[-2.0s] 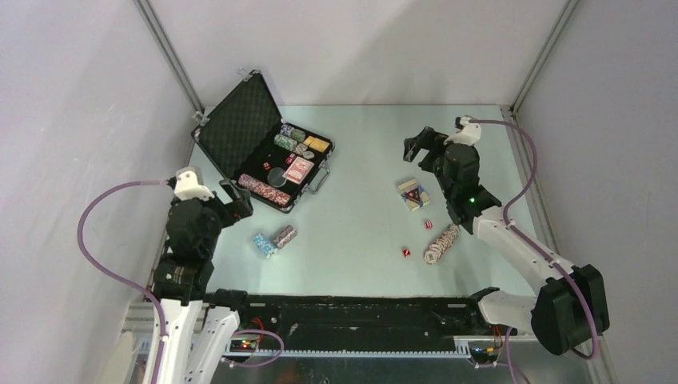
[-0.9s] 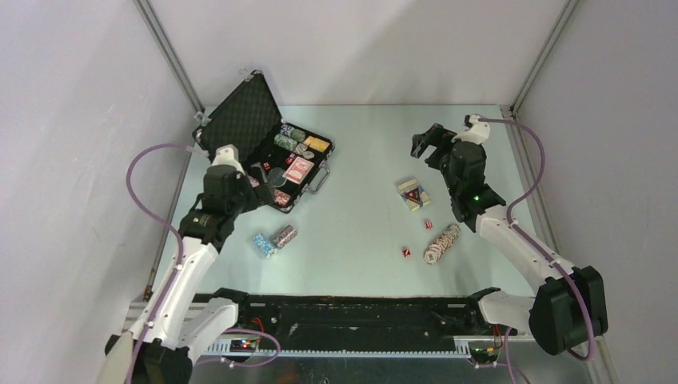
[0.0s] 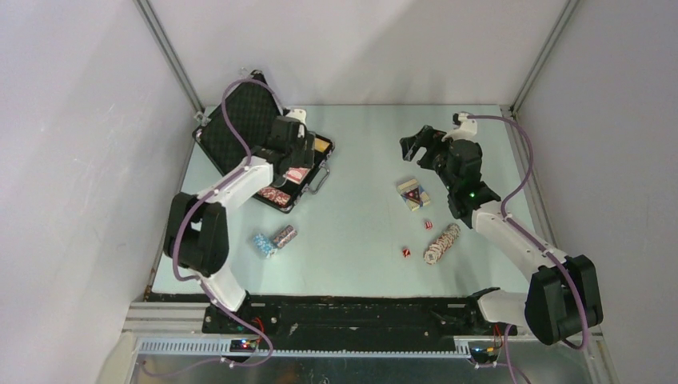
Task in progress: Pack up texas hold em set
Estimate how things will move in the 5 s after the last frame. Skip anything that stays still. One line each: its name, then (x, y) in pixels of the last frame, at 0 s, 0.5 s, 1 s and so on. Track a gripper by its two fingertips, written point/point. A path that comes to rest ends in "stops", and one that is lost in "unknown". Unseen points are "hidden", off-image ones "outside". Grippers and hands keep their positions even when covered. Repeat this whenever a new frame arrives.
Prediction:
black poker case: (264, 144) (264, 144) (264, 144) (290, 164) (300, 171) stops
dark round disc: (276, 177) hidden hidden hidden hidden hidden hidden (307, 207) stops
robot's left gripper: (288, 156)/(310, 159) (301, 175)/(314, 178) (312, 178)/(312, 178) (339, 201)/(339, 201) (342, 211)/(347, 216) (335, 177)/(350, 184) (324, 161)/(347, 178) (330, 165)/(349, 185) (332, 170)/(349, 191) (335, 171)/(351, 193) (334, 164)/(350, 186)

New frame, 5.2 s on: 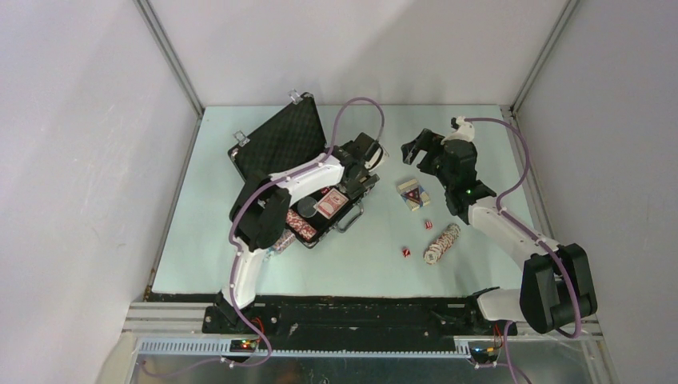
light blue chip stack: (261, 249) (261, 249) (261, 249) (261, 249) (261, 249) (261, 249) (261, 249) hidden hidden (250, 256) (247, 259)
robot's left gripper: (334, 167)/(350, 189) (337, 171)/(352, 193) (333, 170)/(350, 190) (324, 155)/(342, 172) (321, 158)/(342, 176) (310, 164)/(336, 179) (281, 217)/(309, 221) (270, 239)/(296, 240) (275, 245)/(294, 246) (282, 246)/(294, 247) (276, 228)/(288, 226)
robot's right gripper: (404, 146)/(428, 154) (404, 146)/(427, 154) (404, 146)/(427, 154) (404, 146)/(427, 154) (403, 146)/(426, 154) (403, 146)/(426, 154) (403, 147)/(427, 155) (403, 148)/(426, 156) (376, 147)/(396, 148) (312, 178)/(326, 173) (302, 197)/(318, 190)

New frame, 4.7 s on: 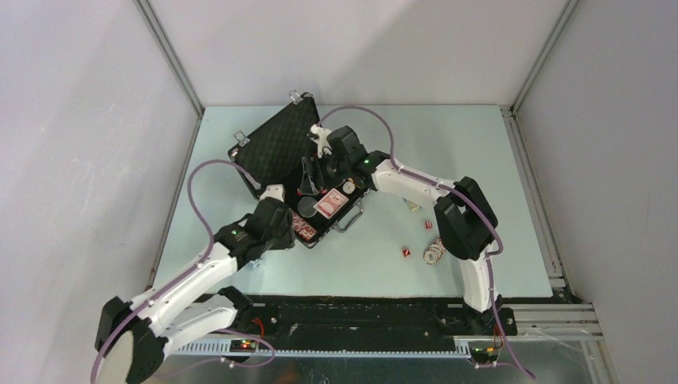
robot's left gripper: (281, 237)/(292, 236) (272, 223)/(283, 219) (268, 208)/(278, 202) (274, 205)/(283, 198) (281, 194)/(290, 186) (287, 199)/(295, 192) (286, 201)/(294, 194) (281, 199)/(298, 183) (276, 192)/(298, 179) (256, 210)/(282, 197) (244, 222)/(269, 206)
robot's right gripper: (302, 190)/(316, 184) (301, 198)/(317, 192) (307, 204)/(312, 202) (305, 202)/(307, 202) (316, 202)/(316, 202) (330, 191)/(332, 191) (333, 195)/(345, 192) (330, 197)/(342, 194) (330, 194)/(342, 191) (319, 180)/(332, 176) (294, 181)/(308, 182)

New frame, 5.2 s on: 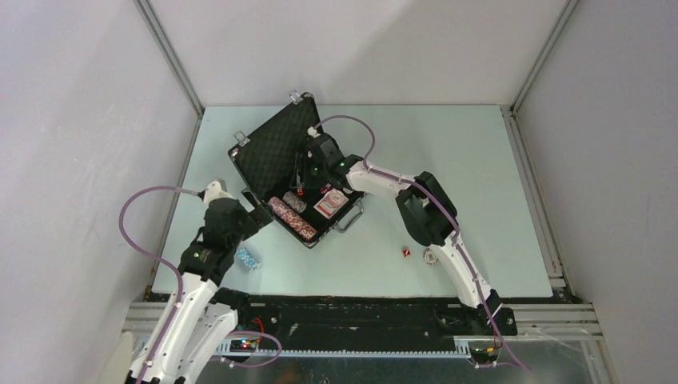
red die: (300, 192) (300, 192) (300, 192) (300, 192) hidden hidden (319, 195) stops
robot's left gripper: (245, 223)/(269, 207) (245, 223)/(269, 207) (244, 225)/(268, 209) (241, 228)/(265, 212) (241, 228)/(266, 212) (245, 223)/(270, 208) (245, 223)/(270, 208) (245, 223)/(270, 208) (260, 218)/(284, 208) (281, 214)/(304, 210) (282, 219)/(306, 220)
robot's right gripper: (292, 185)/(304, 185) (300, 185)/(309, 187) (296, 188)/(305, 189) (304, 187)/(307, 187) (314, 183)/(318, 183) (311, 186)/(314, 186) (315, 190)/(319, 189) (314, 192)/(322, 189) (344, 186)/(368, 181) (394, 190)/(425, 190) (398, 194)/(426, 194)

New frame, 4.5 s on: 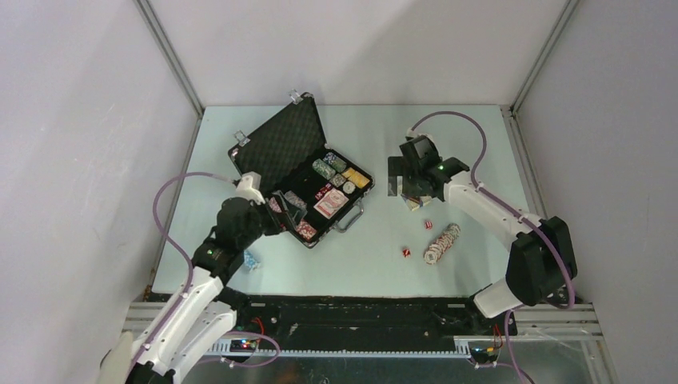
blue and yellow card box: (413, 194) (413, 194) (413, 194) (413, 194) (413, 195) (414, 204) (387, 194) (348, 185) (309, 175) (305, 179) (306, 184)
robot's left gripper: (281, 214)/(304, 210) (282, 219)/(306, 220) (275, 214)/(300, 217) (275, 214)/(300, 217) (276, 215)/(300, 217) (276, 215)/(300, 217) (274, 215)/(299, 217) (265, 215)/(290, 214) (257, 216)/(283, 213) stops
robot's right gripper: (394, 190)/(425, 190) (397, 194)/(426, 193) (398, 197)/(426, 197) (399, 193)/(426, 190) (406, 193)/(423, 192) (408, 200)/(427, 198) (379, 188)/(397, 190) (309, 177)/(325, 182) (298, 168)/(311, 176) (304, 169)/(315, 180) (300, 168)/(314, 186)

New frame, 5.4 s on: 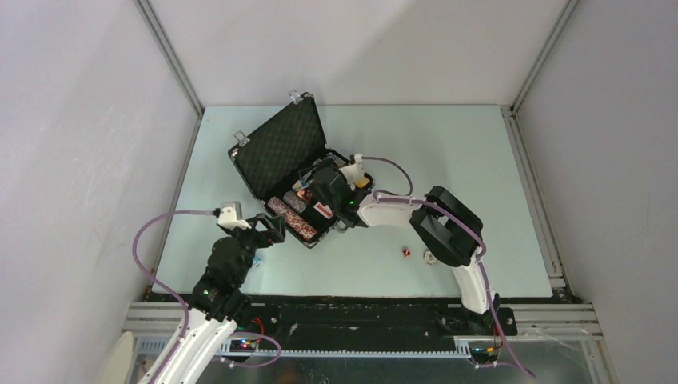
robot's left gripper: (257, 217)/(283, 214) (261, 218)/(287, 215) (284, 189)/(308, 186) (303, 172)/(323, 168) (307, 176)/(320, 175) (306, 172)/(322, 170) (302, 173)/(318, 173) (307, 175)/(317, 175) (284, 180)/(309, 177) (257, 207)/(285, 197) (242, 255)/(265, 234)
robot's right gripper: (303, 171)/(315, 185) (324, 166)/(340, 174) (359, 162)/(374, 163) (365, 162)/(379, 163) (369, 159)/(382, 161) (368, 159)/(381, 161) (368, 159)/(380, 161) (367, 160)/(379, 162) (367, 160)/(380, 162) (368, 161)/(381, 163) (373, 168)/(385, 170)

